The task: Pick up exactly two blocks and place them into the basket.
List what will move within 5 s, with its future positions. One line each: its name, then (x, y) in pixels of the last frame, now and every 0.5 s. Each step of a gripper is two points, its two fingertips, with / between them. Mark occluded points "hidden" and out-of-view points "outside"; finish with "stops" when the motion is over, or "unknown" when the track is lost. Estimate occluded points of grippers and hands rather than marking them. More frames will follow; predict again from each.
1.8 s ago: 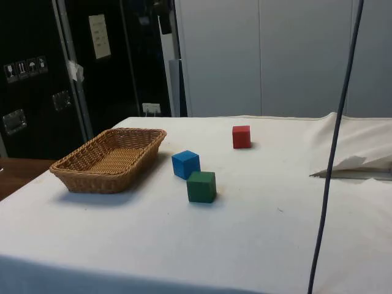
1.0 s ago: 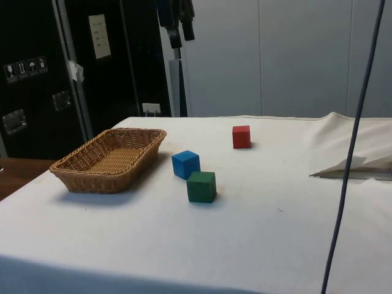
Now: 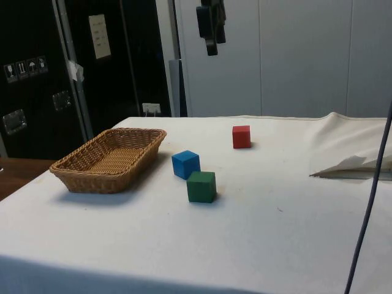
robot gripper: (213, 55)/(221, 42) (227, 68)/(235, 56) (234, 80)/(241, 67) (237, 92)/(243, 79) (239, 104)/(244, 90) (239, 115)/(244, 101) (239, 124)/(244, 110) (239, 133)/(243, 119) (239, 142)/(242, 127) (239, 145)/(242, 133) (237, 141)/(239, 131)

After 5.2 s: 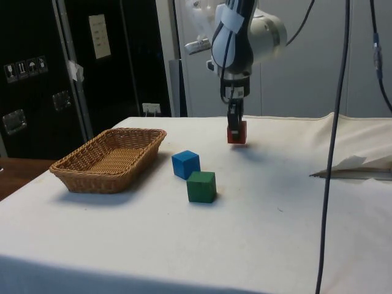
red cube: (237, 132) (222, 120) (207, 108) (189, 99) (170, 96) (151, 101) (134, 115) (122, 137) (111, 160) stops
robot gripper: (235, 138)/(238, 129) (220, 126)/(223, 117) (205, 113)/(209, 105) (187, 105)/(191, 97) (168, 101)/(173, 93) (148, 107)/(154, 98) (130, 121)/(137, 112) (119, 144)/(126, 134) (108, 168)/(116, 157) (102, 168)/(117, 151) (102, 157)/(116, 141)

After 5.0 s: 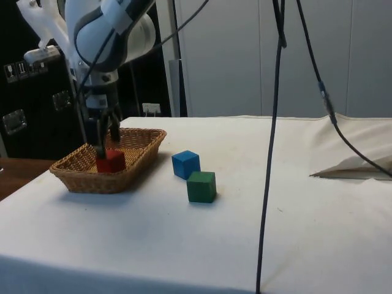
robot gripper: (102, 157)/(116, 141) (109, 145)/(124, 129) (114, 133)/(130, 118) (123, 124)/(139, 109) (138, 121)/(154, 108) (160, 128)/(173, 114) (178, 141)/(190, 126) (174, 148)/(189, 135) (176, 156)/(192, 144) (177, 165)/(193, 151) (177, 172)/(192, 158)

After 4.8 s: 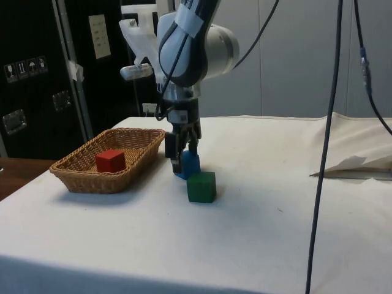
blue cube: (186, 165) (183, 163) (180, 162) (173, 140) (167, 121) (153, 122) (139, 123) (137, 134) (138, 148) stops
robot gripper: (177, 172)/(193, 157) (178, 171)/(190, 158) (178, 170)/(187, 158) (171, 146)/(179, 135) (165, 127)/(172, 116) (151, 128)/(158, 117) (137, 128)/(144, 118) (133, 138)/(141, 126) (131, 150)/(141, 135) (129, 138)/(140, 124) (126, 126)/(139, 112)

